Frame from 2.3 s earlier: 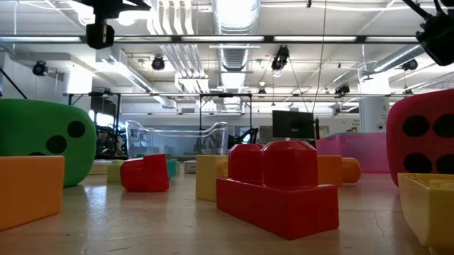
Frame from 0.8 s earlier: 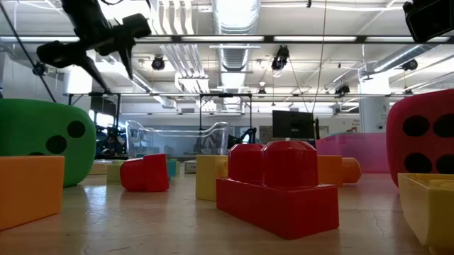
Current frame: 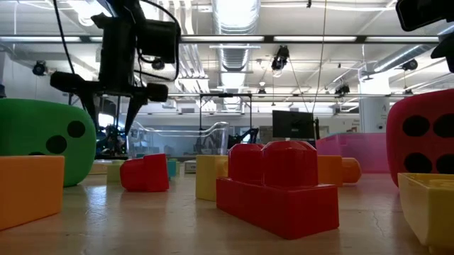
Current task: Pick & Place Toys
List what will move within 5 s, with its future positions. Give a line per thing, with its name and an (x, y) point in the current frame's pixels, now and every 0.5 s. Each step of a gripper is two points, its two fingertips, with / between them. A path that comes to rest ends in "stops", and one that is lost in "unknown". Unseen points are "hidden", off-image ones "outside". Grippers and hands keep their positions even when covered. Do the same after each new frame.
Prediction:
robot's left gripper: (98, 136)/(125, 137) (84, 156)/(114, 158) (88, 157)/(118, 158) (87, 157)/(117, 158) (84, 157)/(117, 158) (82, 156)/(116, 158) (91, 157)/(122, 157) (88, 157)/(120, 158) (82, 156)/(114, 158) (99, 158)/(130, 157) (101, 157)/(133, 156)

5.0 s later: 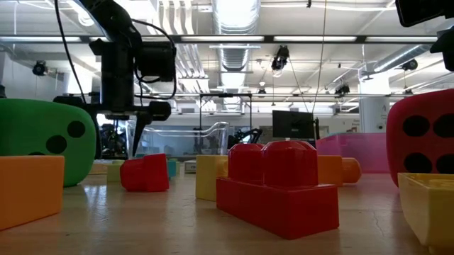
robot's left gripper: (101, 157)/(133, 156) (94, 155)/(128, 155) (92, 154)/(126, 155) (106, 150)/(115, 150) (104, 149)/(109, 149) (70, 147)/(121, 152) (72, 163)/(122, 164) (84, 170)/(132, 166) (84, 177)/(123, 173) (91, 172)/(131, 166) (92, 172)/(131, 166)

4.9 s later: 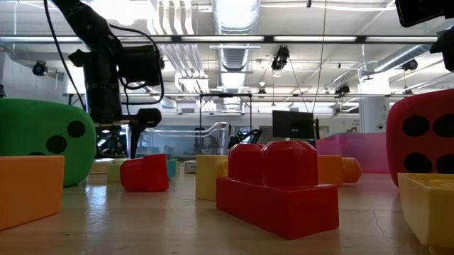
flat wooden block: (109, 166) (115, 153) (124, 135) (143, 108) (157, 101) (169, 105) (179, 112) (181, 123) (181, 136) (180, 141) (168, 150)
robot's left gripper: (92, 172)/(131, 166) (91, 168)/(131, 164) (104, 135)/(141, 134) (125, 111)/(156, 109) (138, 105)/(164, 102) (154, 107)/(179, 106) (163, 117)/(185, 117) (167, 122)/(185, 123) (164, 137)/(183, 139) (169, 139)/(192, 138) (152, 153)/(178, 154)

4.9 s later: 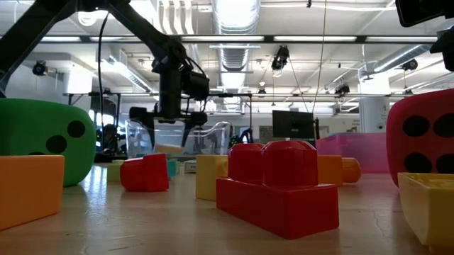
flat wooden block: (169, 149) (164, 154) (165, 156) (166, 158) (168, 161) stops
robot's left gripper: (155, 151)/(180, 151) (151, 158)/(176, 159) (151, 159)/(178, 159) (152, 157)/(180, 158) (151, 158)/(185, 157) (155, 137)/(187, 134) (160, 110)/(179, 106) (161, 103)/(177, 98) (156, 98)/(172, 92) (157, 93)/(174, 87) (159, 92)/(176, 87)

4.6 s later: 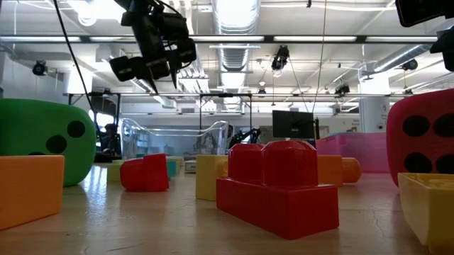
robot's left gripper: (158, 93)/(175, 87) (159, 92)/(176, 87) (160, 92)/(177, 87) (162, 92)/(179, 86) (162, 92)/(179, 86) (162, 91)/(179, 84) (145, 53)/(153, 31) (188, 22)/outside (163, 11)/outside (135, 12)/outside (131, 11)/outside
robot's right gripper: (429, 2)/(439, 49) (429, 2)/(439, 49) (429, 2)/(439, 49) (429, 2)/(439, 49) (429, 2)/(438, 49) (429, 2)/(439, 49) (429, 2)/(439, 49) (429, 2)/(439, 49) outside/(400, 20) outside outside/(295, 13)

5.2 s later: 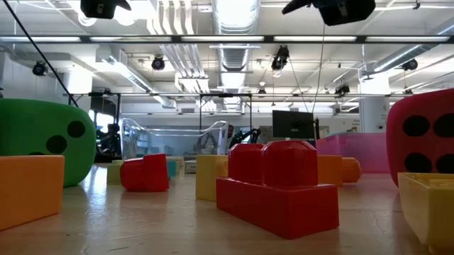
orange toy brick: (326, 171) (326, 171) (326, 171) (326, 171) (326, 171) (328, 171) (340, 171) (344, 169) (339, 163) (302, 140) (295, 106)
robot's left gripper: (130, 10)/outside (127, 11)/outside (127, 12)/outside (126, 12)/outside (122, 8)/outside (121, 6)/outside stops
robot's right gripper: outside/(283, 15) (275, 22)/(300, 46) (268, 62)/(299, 78) (282, 123)/(312, 125) (278, 148)/(309, 149) (281, 161)/(310, 163) (295, 169)/(315, 169) (300, 173)/(315, 173) (296, 151)/(306, 152) (309, 135)/(309, 135) (312, 116)/(313, 116)

